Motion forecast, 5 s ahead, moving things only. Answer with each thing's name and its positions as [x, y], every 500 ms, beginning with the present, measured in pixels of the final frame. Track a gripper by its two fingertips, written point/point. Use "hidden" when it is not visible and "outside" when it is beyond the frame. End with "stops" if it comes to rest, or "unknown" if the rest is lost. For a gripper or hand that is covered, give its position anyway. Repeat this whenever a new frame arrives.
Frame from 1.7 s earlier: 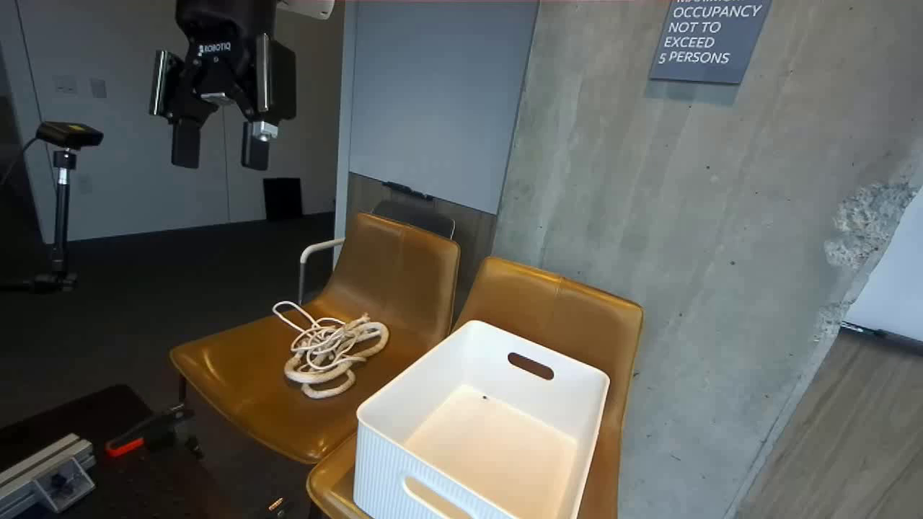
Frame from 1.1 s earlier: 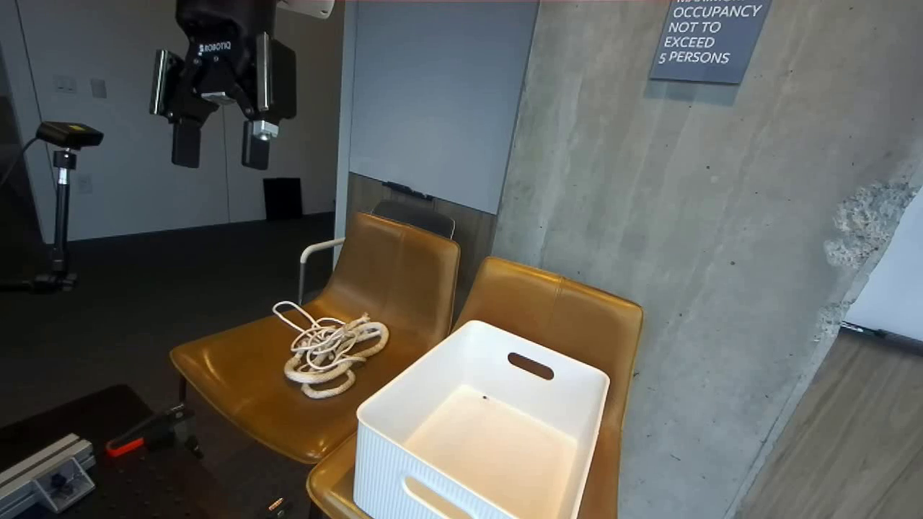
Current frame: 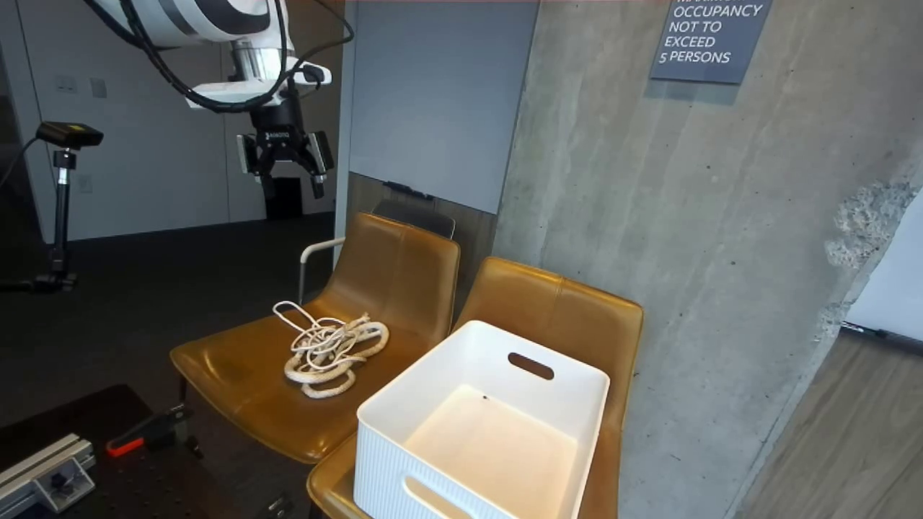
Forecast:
thick white rope with frayed ends: [330, 360] [330, 360] [330, 360] [330, 360] [329, 362] [325, 364] [324, 363] [341, 327] [373, 260] [418, 189] [502, 84]
thick white rope with tapered ends: [342, 356] [342, 356] [342, 356] [342, 356] [340, 357] [336, 358] [334, 358] [337, 350] [346, 356] [347, 370] [333, 375]
tangle of thin white cord: [322, 339] [322, 339] [322, 339] [321, 340] [318, 344] [315, 347] [316, 346] [327, 324] [357, 289] [404, 242] [473, 182]
gripper: [319, 195]/[274, 196] [350, 233]/[310, 231] [358, 288]/[322, 284] [364, 334]/[329, 330] [355, 357]/[320, 352] [336, 366]/[315, 363] [329, 366]/[328, 366] [344, 316]/[344, 316] [375, 243]/[375, 243] [430, 166]/[430, 166] [518, 62]/[518, 62]

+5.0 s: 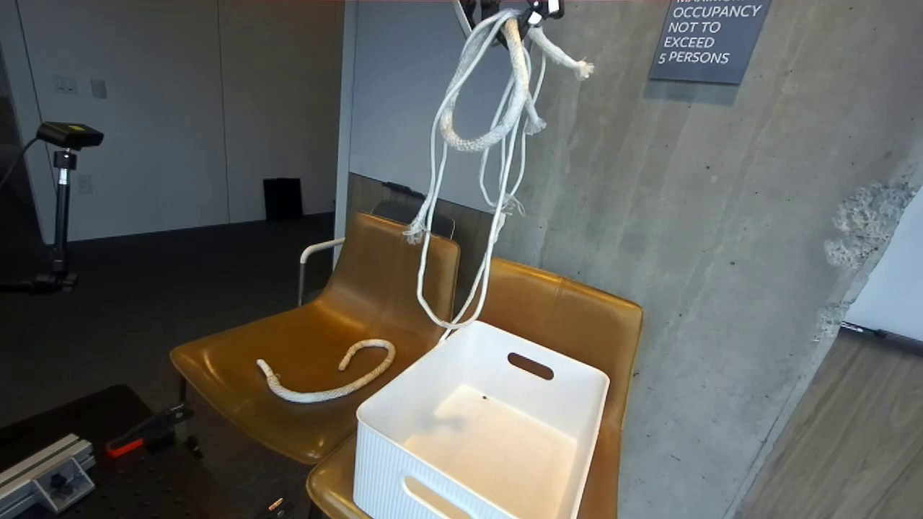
thick white rope with frayed ends: [502, 84] [615, 30] [599, 79] [574, 135] [548, 192] [526, 232] [503, 273] [487, 368] [473, 458] stops
tangle of thin white cord: [473, 182] [576, 184] [562, 211] [541, 240] [519, 268] [498, 295] [477, 322] [469, 382] [463, 438] stops
gripper: [518, 62]/[518, 62] outside [586, 36]/[586, 36] [572, 113]/[572, 113] [556, 162]/[556, 162] [537, 217]/[537, 217] [511, 242]/[511, 242] [516, 254]/[494, 254] [508, 220]/[456, 224] [395, 241]/[344, 242] [349, 292]/[303, 292]

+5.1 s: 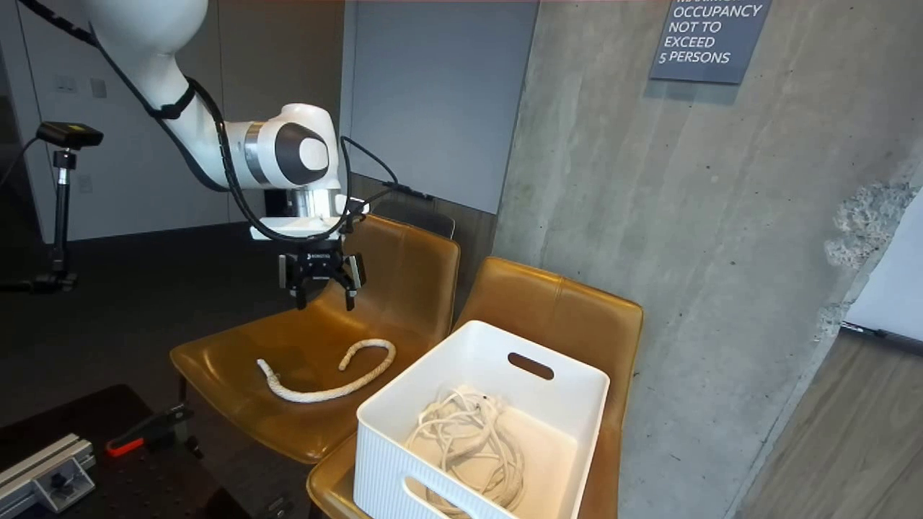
thick white rope with tapered ends: [333, 375] [333, 375] [333, 375] [333, 375] [333, 375] [340, 342] [389, 297] [473, 241] [531, 242] [537, 298] [521, 365]
gripper: [351, 305]/[306, 305] [366, 357]/[327, 353] [375, 385]/[338, 380] [373, 391]/[351, 388] [359, 390]/[355, 389] [353, 344]/[349, 344] [399, 256]/[395, 257] [499, 178]/[494, 181] [587, 141]/[580, 144] [574, 220]/[567, 222] [542, 315]/[536, 314]

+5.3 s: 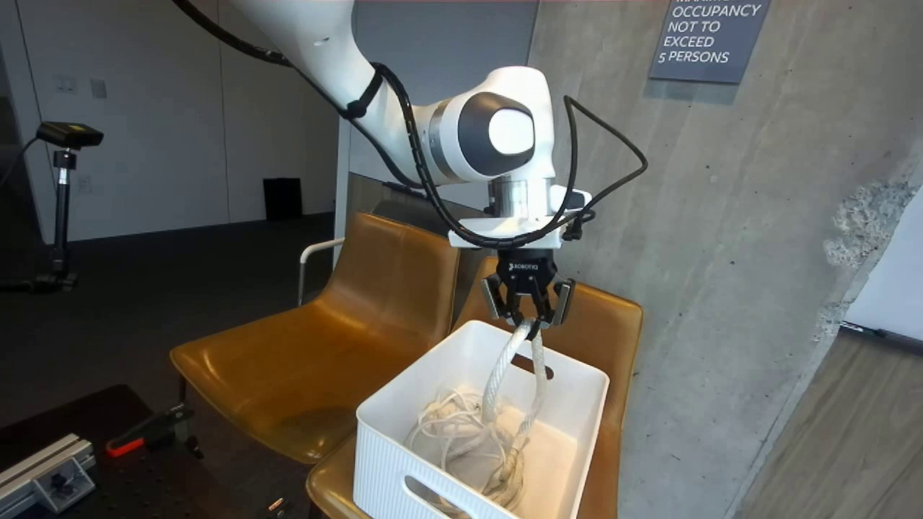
thick white rope with frayed ends: [473, 458] [473, 458] [473, 458] [473, 458] [473, 458] [473, 458] [473, 458] [470, 462] [465, 454] [449, 418] [425, 337]
thick white rope with tapered ends: [513, 396] [478, 408] [473, 427] stops
gripper: [535, 342]/[529, 341] [488, 352]/[473, 350] [478, 380]/[434, 370] [485, 396]/[432, 383] [482, 430]/[433, 417] [489, 463]/[442, 447] [481, 491]/[447, 478] [470, 484]/[463, 482] [461, 468]/[461, 468] [447, 374]/[447, 374] [420, 244]/[420, 244]

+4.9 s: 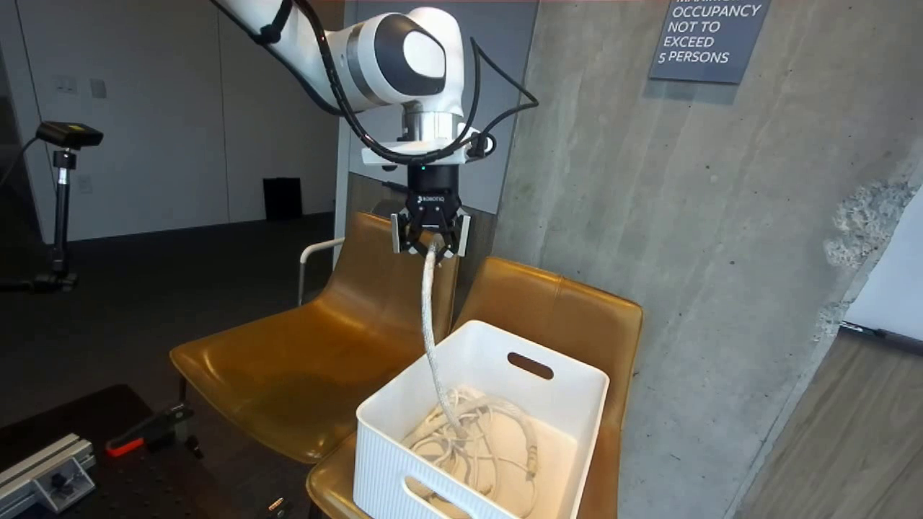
thick white rope with frayed ends: [436, 353] [398, 296] [375, 300] [389, 362] [397, 368] stops
gripper: [437, 277]/[437, 277] [362, 198]/[362, 198] [325, 192]/[325, 192] [310, 199]/[310, 199] [333, 214]/[329, 214] [379, 243]/[352, 246] [404, 301]/[362, 310] [421, 350]/[381, 366] [427, 331]/[389, 349] [424, 325]/[387, 342] [425, 336]/[389, 354]

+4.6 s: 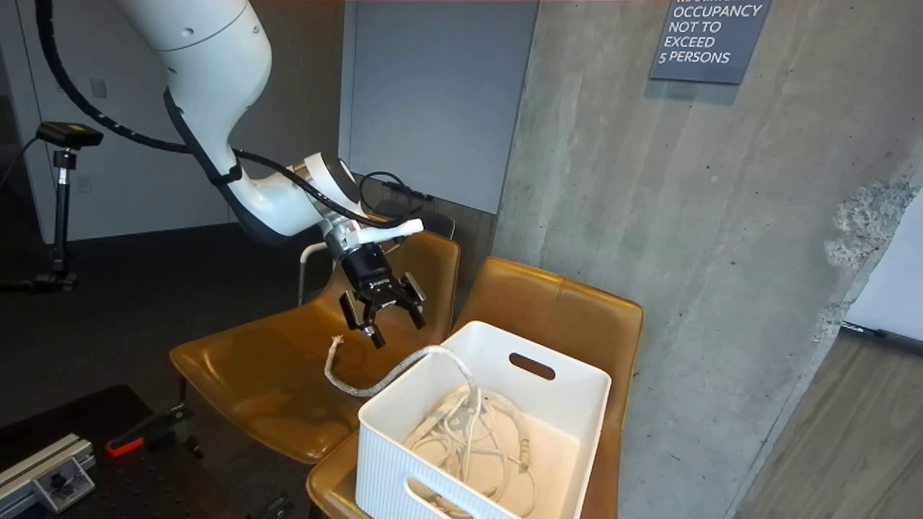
thick white rope with frayed ends: [404, 371] [398, 363] [391, 356] [371, 342] [307, 305] [320, 312] [337, 322] [320, 348] [313, 366] stops
gripper: [423, 326]/[386, 344] [426, 342]/[394, 358] [431, 356]/[419, 362] [382, 319]/[378, 321] [293, 275]/[289, 276] [319, 284]/[314, 285] [344, 285]/[338, 286] [345, 267]/[318, 271] [405, 250]/[362, 255] [472, 246]/[421, 249] [486, 258]/[430, 262]

